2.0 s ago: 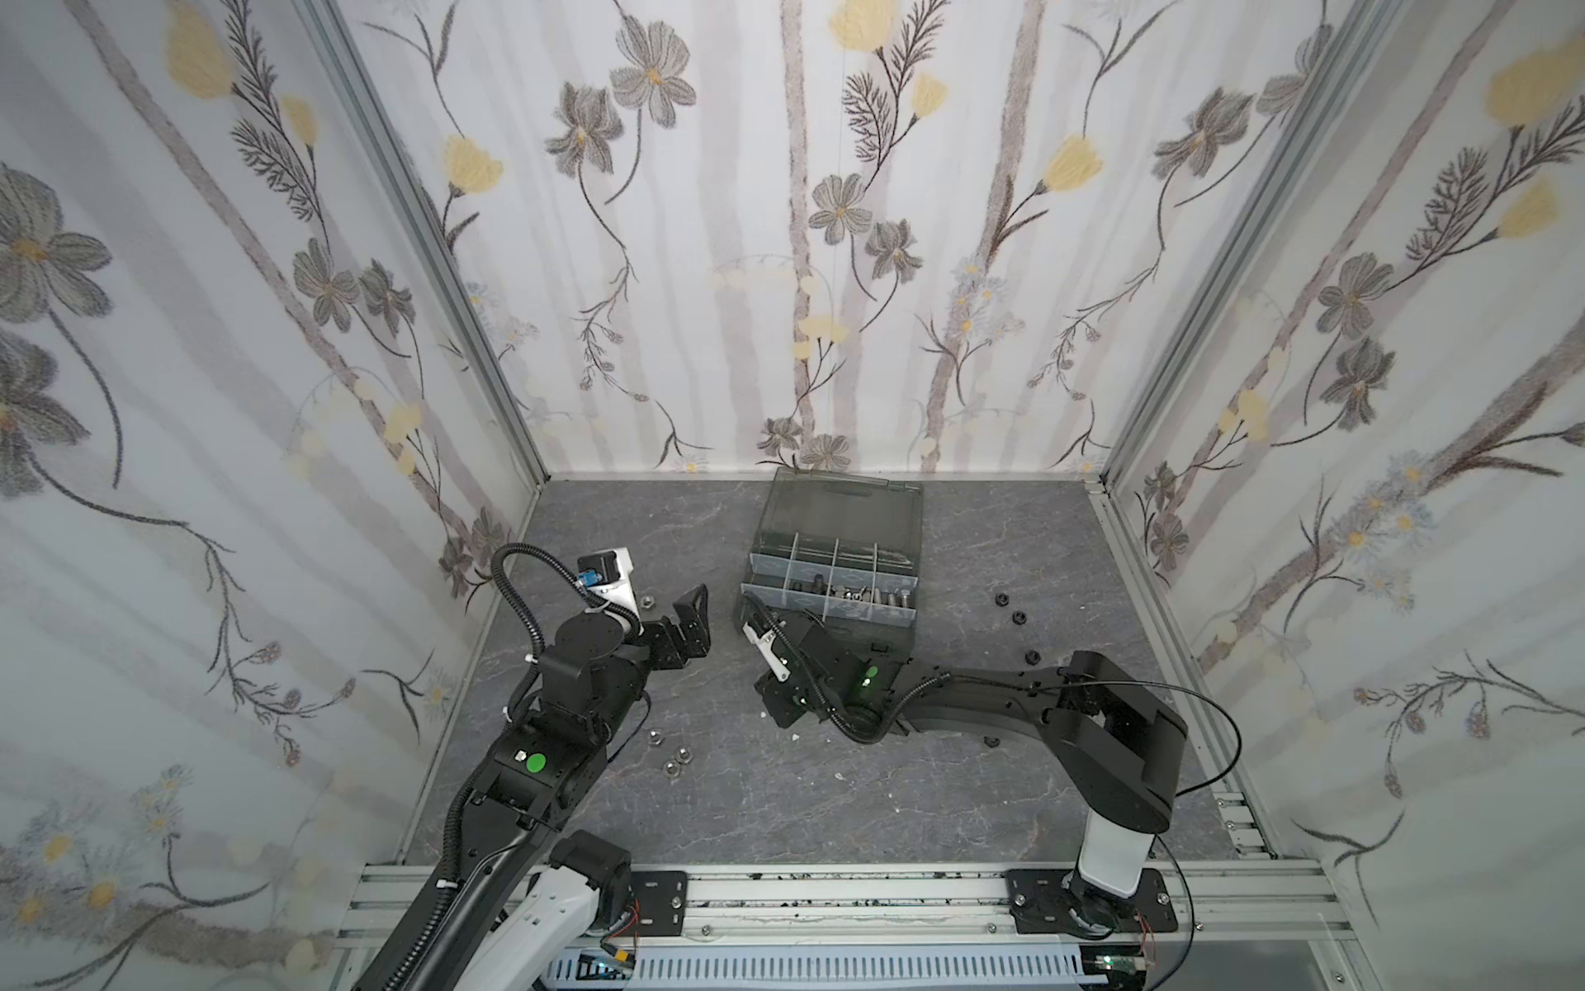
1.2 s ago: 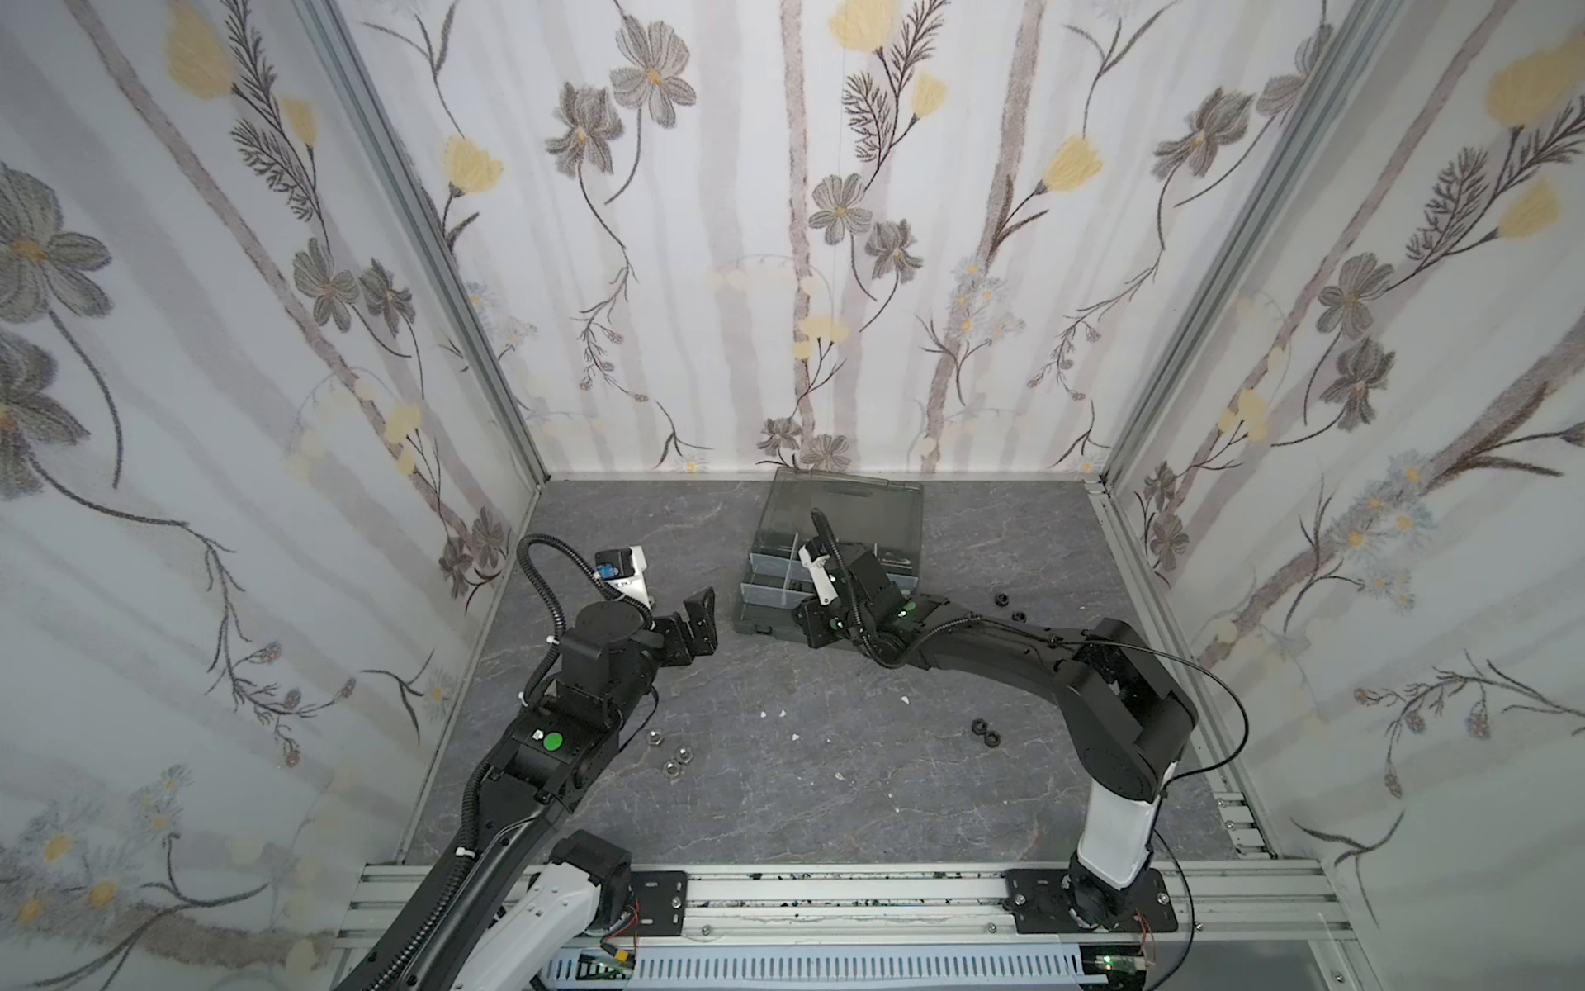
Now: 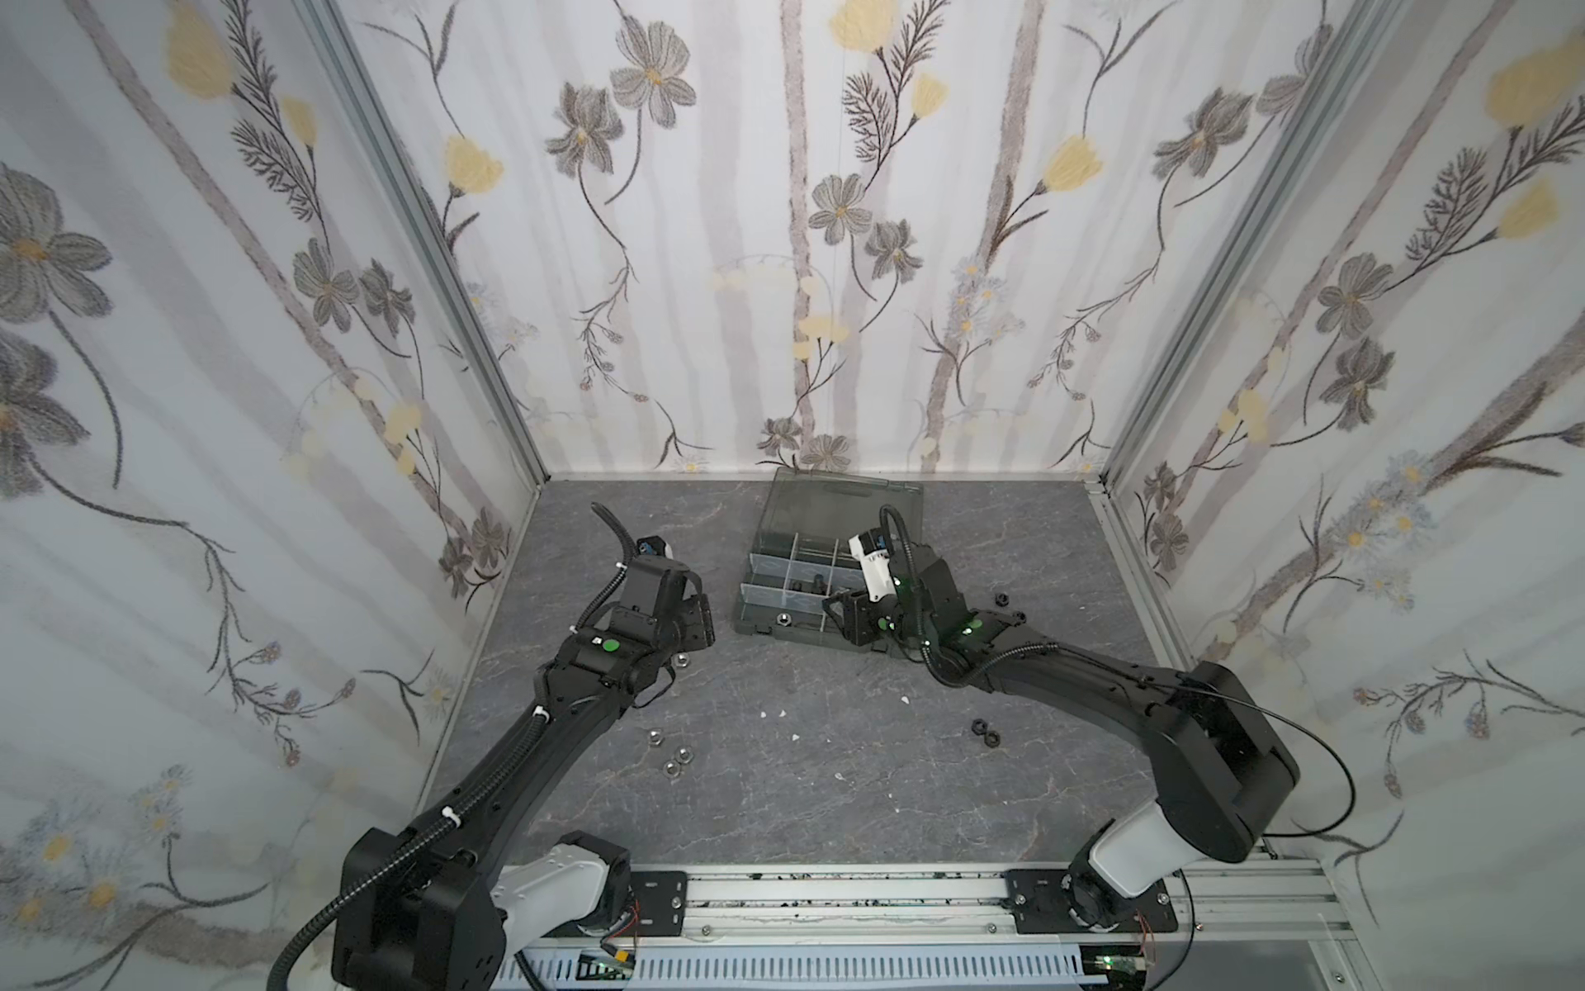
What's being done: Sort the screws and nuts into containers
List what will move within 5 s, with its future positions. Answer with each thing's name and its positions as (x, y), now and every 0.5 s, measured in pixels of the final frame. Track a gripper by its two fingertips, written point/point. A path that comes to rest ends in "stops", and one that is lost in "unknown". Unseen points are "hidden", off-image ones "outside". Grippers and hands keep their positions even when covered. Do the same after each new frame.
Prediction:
silver nut: (681, 661) (681, 661) hidden hidden hidden hidden hidden (770, 614) stops
left gripper: (703, 597)/(711, 642) (692, 622)/(700, 652) (684, 647)/(696, 662) (676, 657)/(689, 664) (698, 632)/(711, 639) (722, 611)/(735, 618) (754, 603)/(766, 611) (760, 595)/(783, 602) (716, 587)/(738, 597) (676, 589)/(698, 599) (653, 594)/(676, 604)
right gripper: (837, 634)/(825, 602) (876, 672)/(855, 639) (882, 684)/(860, 649) (884, 684)/(862, 647) (886, 684)/(863, 647) (887, 684)/(865, 647) (891, 684)/(869, 649) (892, 684)/(869, 649) (867, 701)/(842, 666) (828, 718)/(801, 690) (817, 718)/(790, 693)

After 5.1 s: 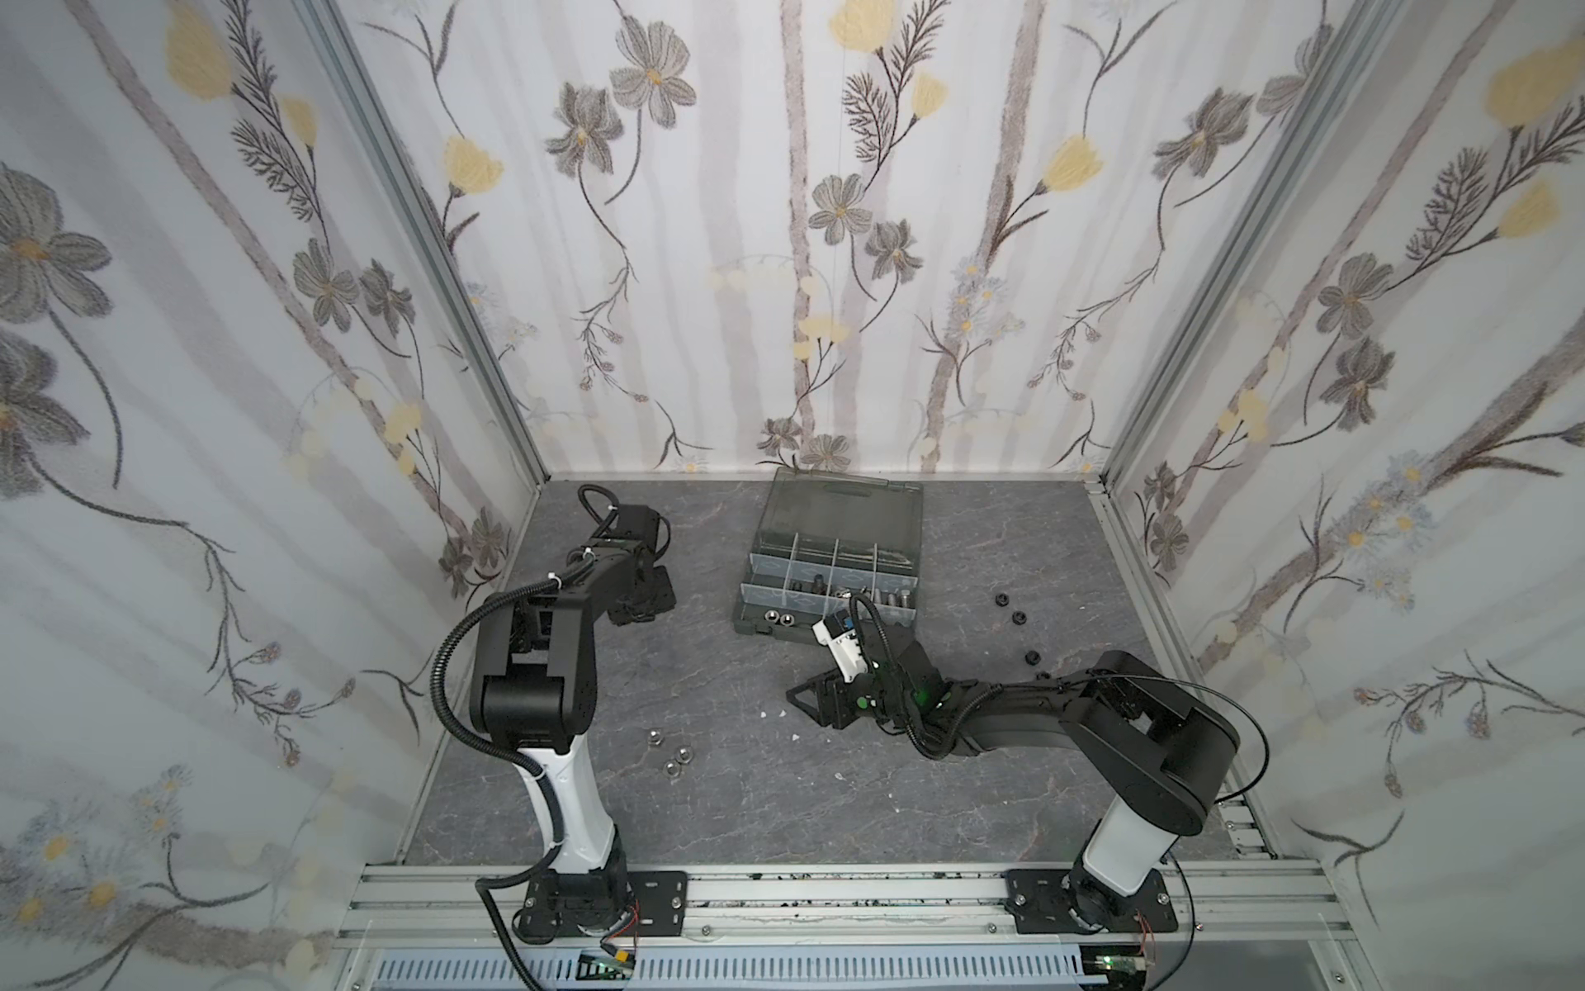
left gripper: (649, 595)/(671, 605) (644, 594)/(663, 603) (644, 597)/(659, 605) (661, 595)/(676, 602) (713, 592)/(728, 599) (759, 601)/(775, 607) (774, 594)/(789, 605) (764, 558)/(771, 600) (716, 548)/(721, 608) (690, 553)/(699, 621) (690, 557)/(698, 628)
right gripper: (815, 718)/(788, 694) (812, 718)/(785, 696) (812, 718)/(785, 696) (816, 718)/(788, 695) (830, 714)/(802, 686) (851, 700)/(826, 668) (849, 704)/(823, 671) (814, 728)/(787, 697) (751, 760)/(724, 734) (714, 771)/(691, 747) (701, 772)/(680, 748)

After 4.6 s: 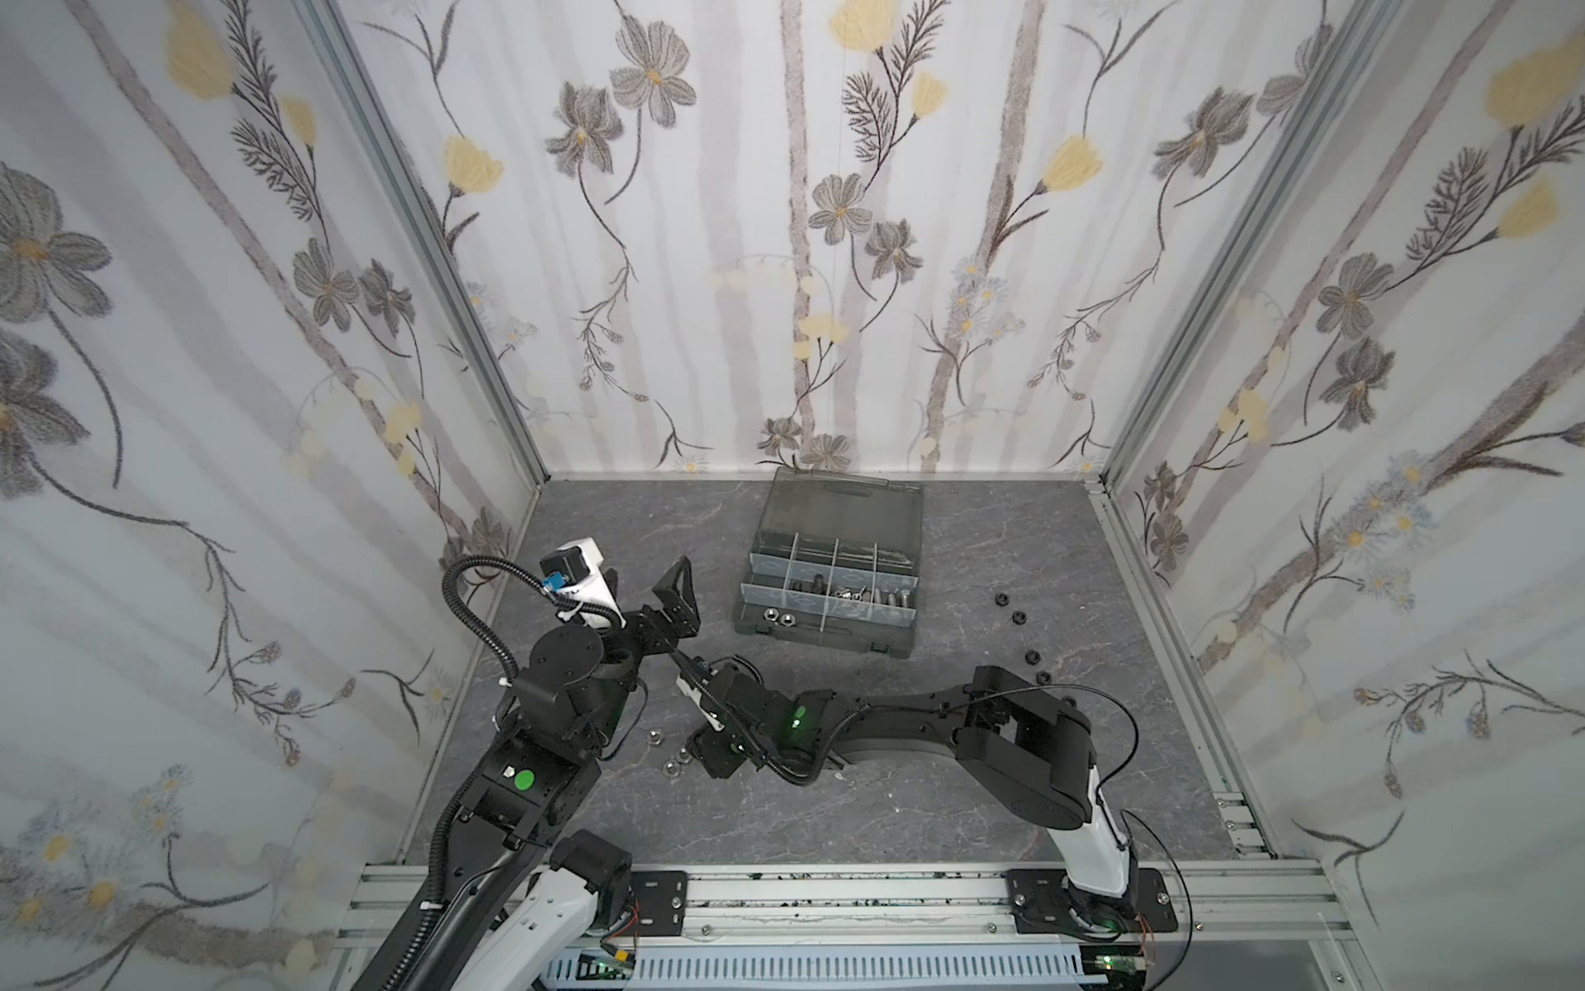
right gripper: (708, 773)/(686, 748) (699, 772)/(679, 748) (690, 769)/(674, 749) (691, 762)/(679, 749) (697, 758)/(685, 746) (694, 760)/(682, 748) (689, 763)/(679, 751) (703, 758)/(693, 746) (736, 714)/(730, 700) (769, 669)/(766, 655) (802, 624)/(802, 609)

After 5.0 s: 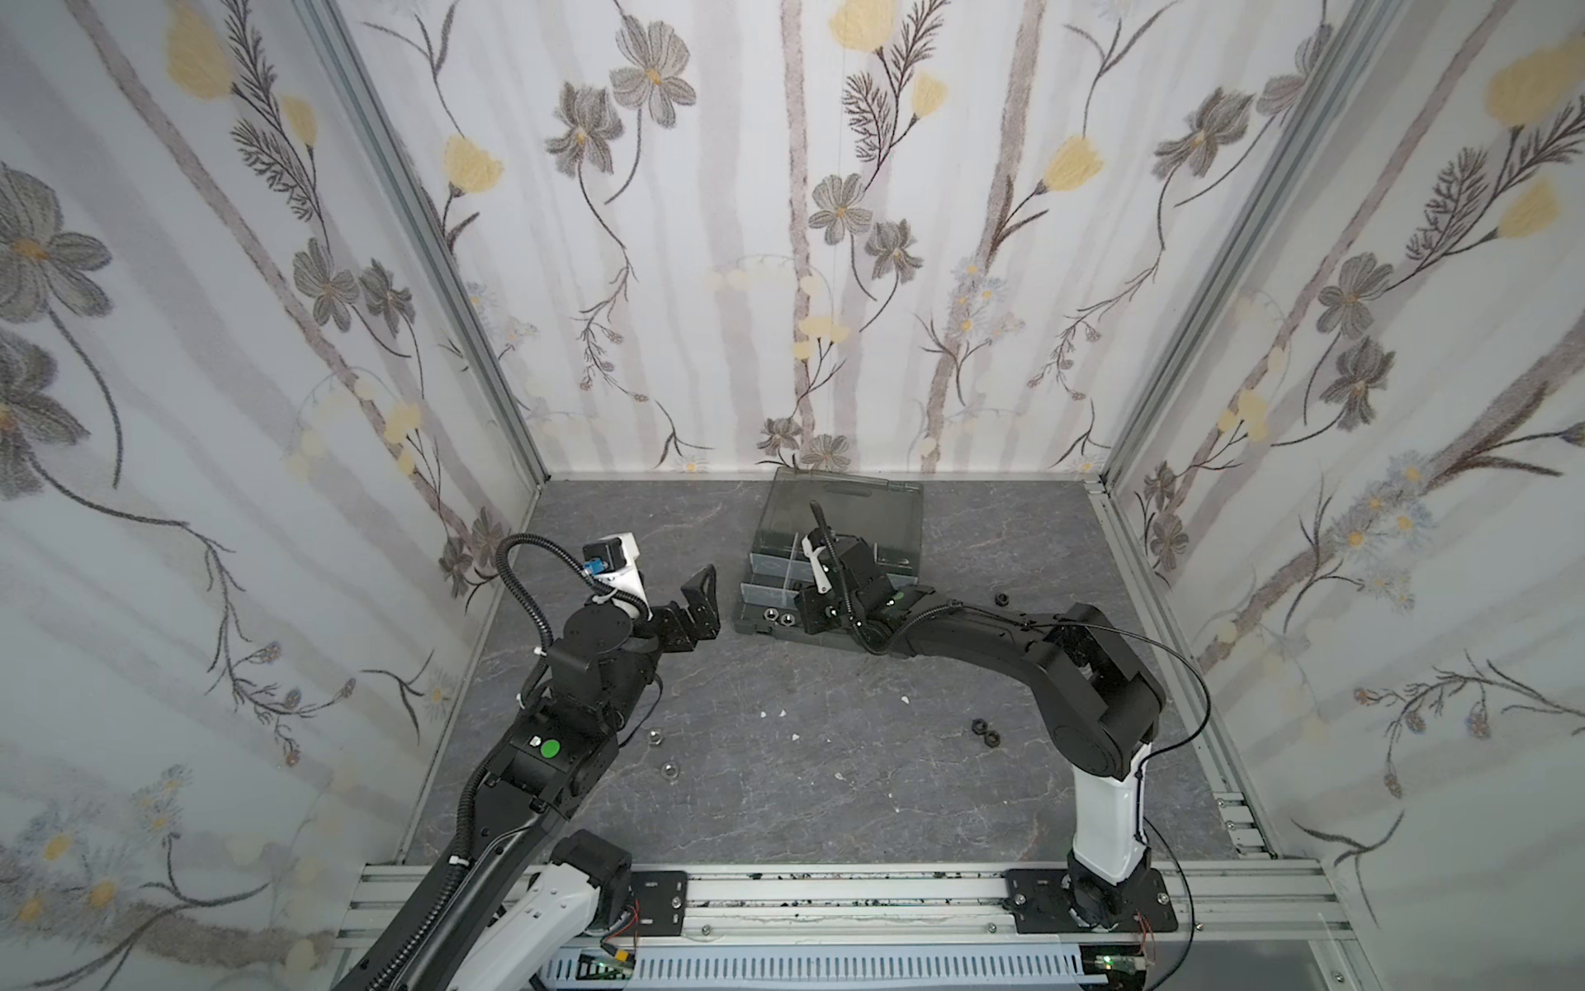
silver nut: (654, 733) (654, 733) (654, 733) (654, 733) hidden hidden hidden hidden hidden hidden (765, 619)
left gripper: (713, 565)/(718, 627) (713, 570)/(720, 625) (691, 605)/(703, 649) (668, 666)/(689, 690) (655, 704)/(678, 717) (650, 726)/(668, 735) (649, 731)/(664, 738) (659, 703)/(674, 711) (699, 648)/(714, 656) (742, 611)/(757, 618) (765, 590)/(788, 599)
right gripper: (802, 624)/(802, 609) (815, 632)/(806, 606) (857, 657)/(837, 622) (882, 672)/(860, 636) (894, 680)/(872, 642) (898, 681)/(876, 642) (901, 681)/(879, 642) (901, 681)/(879, 642) (898, 683)/(874, 643) stops

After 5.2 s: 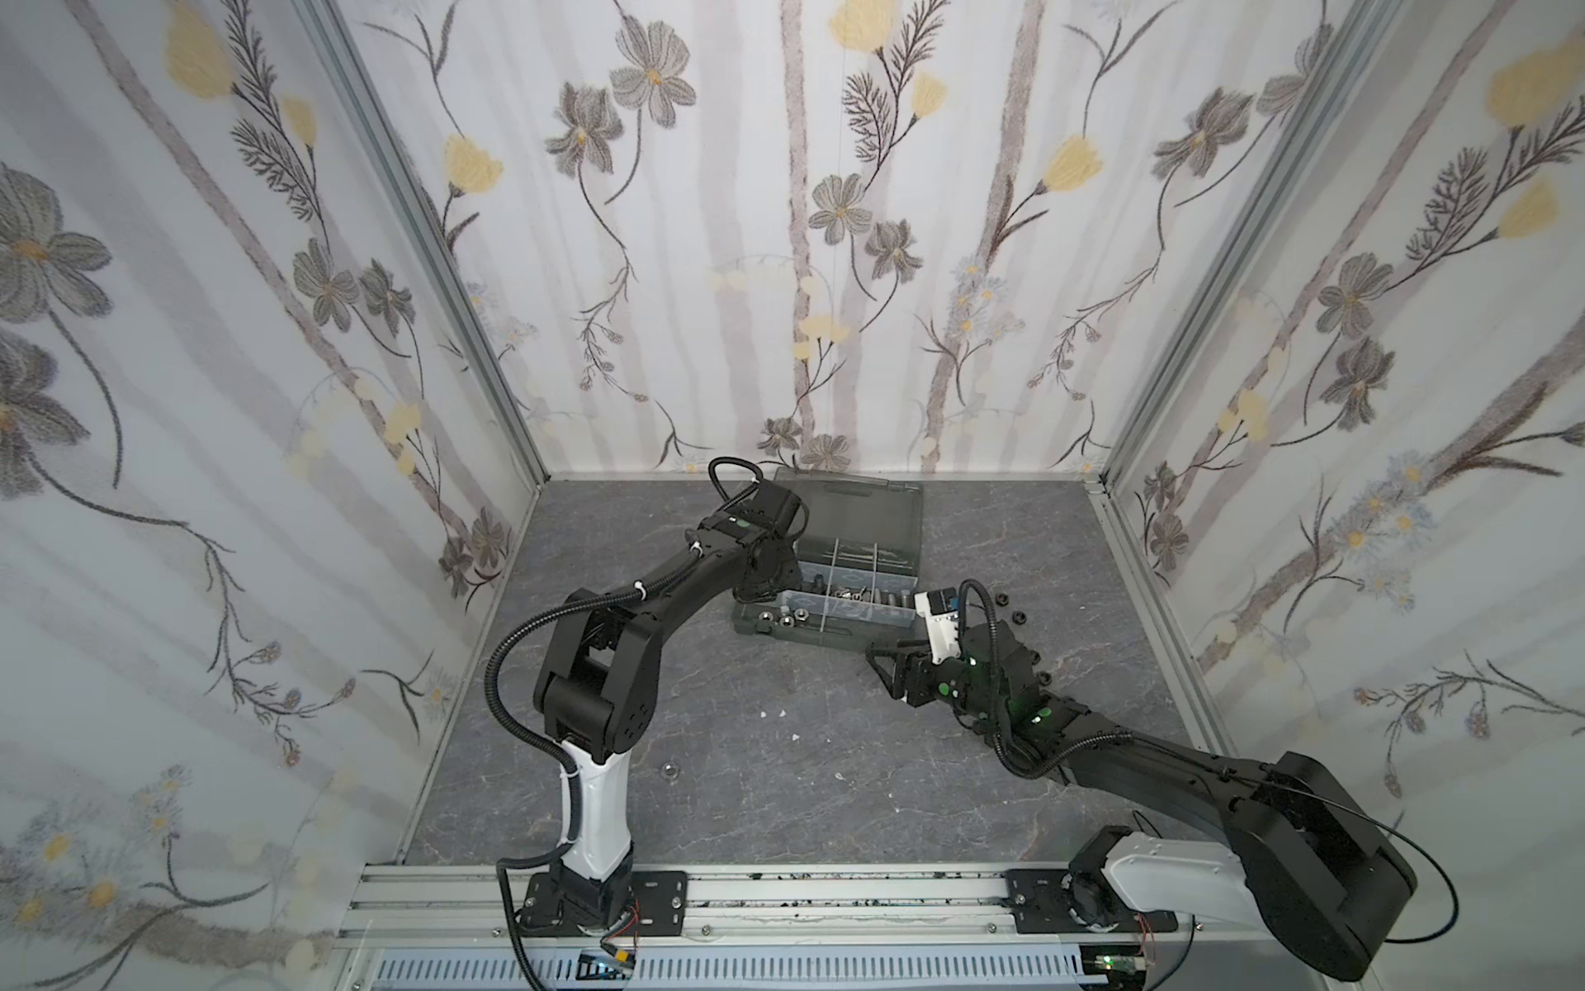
left gripper: (770, 582)/(797, 592) (775, 528)/(783, 567) (748, 515)/(750, 570) (723, 535)/(726, 595) (717, 552)/(717, 613) (712, 555)/(715, 617) (711, 554)/(713, 617) (708, 552)/(711, 617) (702, 552)/(707, 617) (701, 562)/(706, 627) (711, 566)/(716, 632)
right gripper: (892, 689)/(867, 652) (822, 728)/(792, 694) (733, 773)/(703, 743) (689, 800)/(661, 775) (676, 792)/(655, 773) (674, 783)/(657, 768) (674, 778)/(661, 766) (690, 762)/(678, 750) (730, 724)/(720, 711) (768, 655)/(760, 642) (791, 617)/(782, 603)

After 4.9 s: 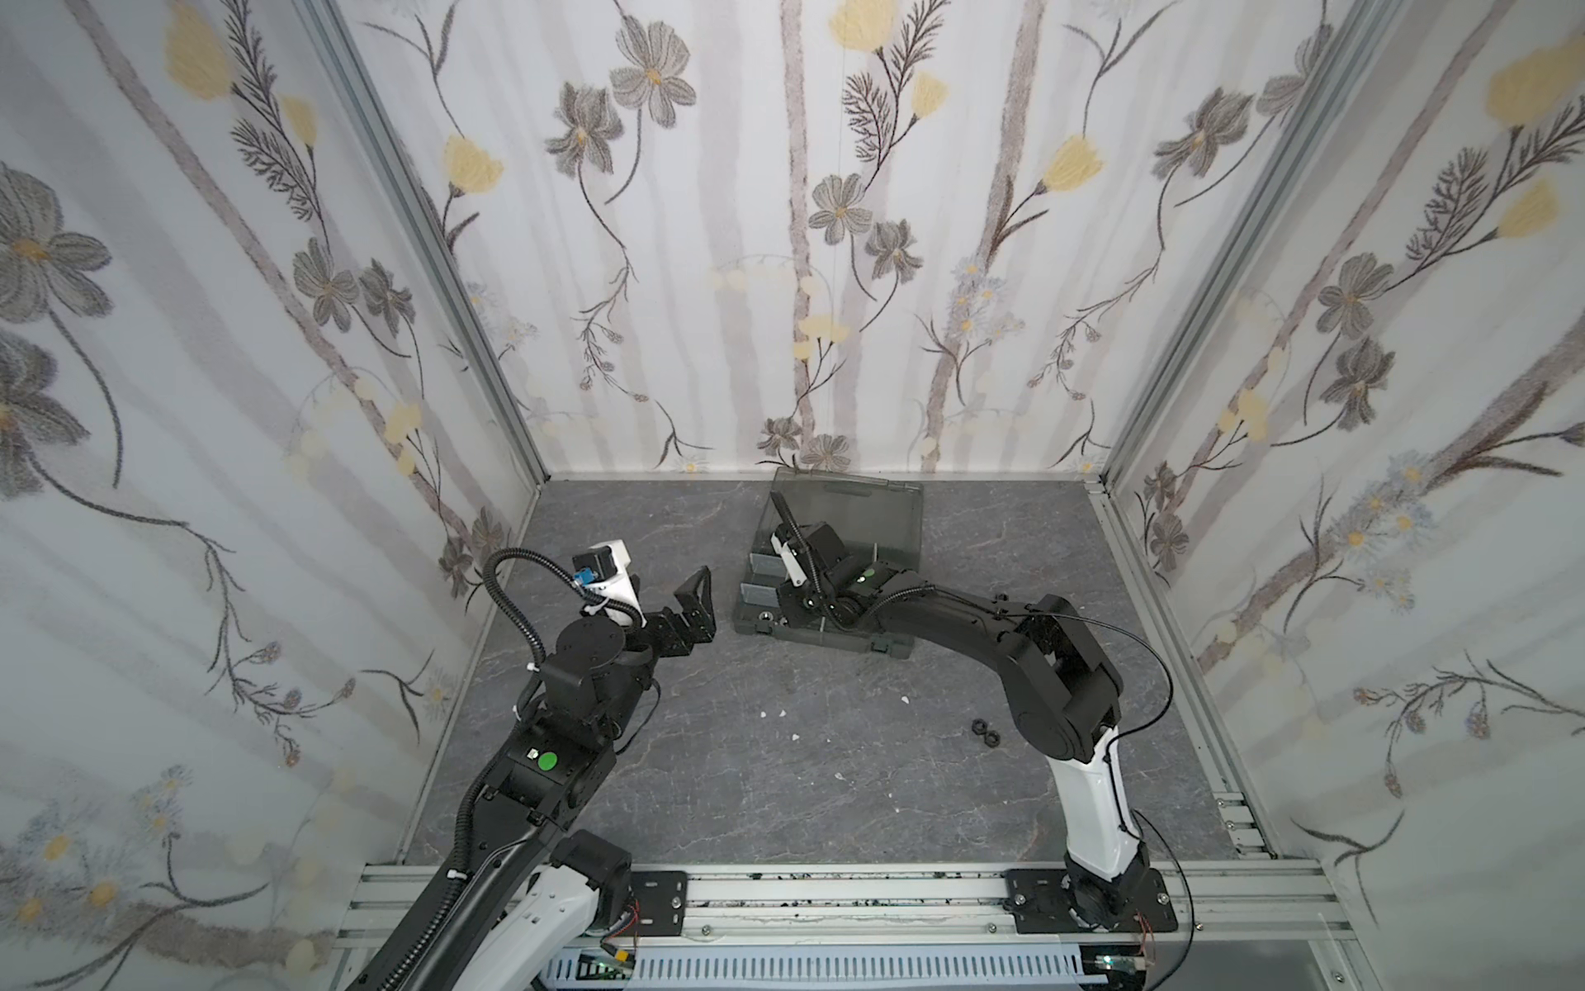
left gripper: (708, 565)/(713, 632) (739, 577)/(738, 638) (798, 606)/(784, 664) (872, 644)/(845, 696) (923, 674)/(892, 717) (955, 703)/(923, 738) (972, 729)/(941, 760) (981, 737)/(954, 764) (984, 732)/(964, 751) (986, 728)/(971, 740) (983, 723)/(968, 736)
right gripper: (790, 617)/(783, 605) (810, 620)/(794, 593) (865, 623)/(846, 587) (933, 635)/(915, 590) (981, 646)/(963, 594) (1004, 648)/(990, 592) stops

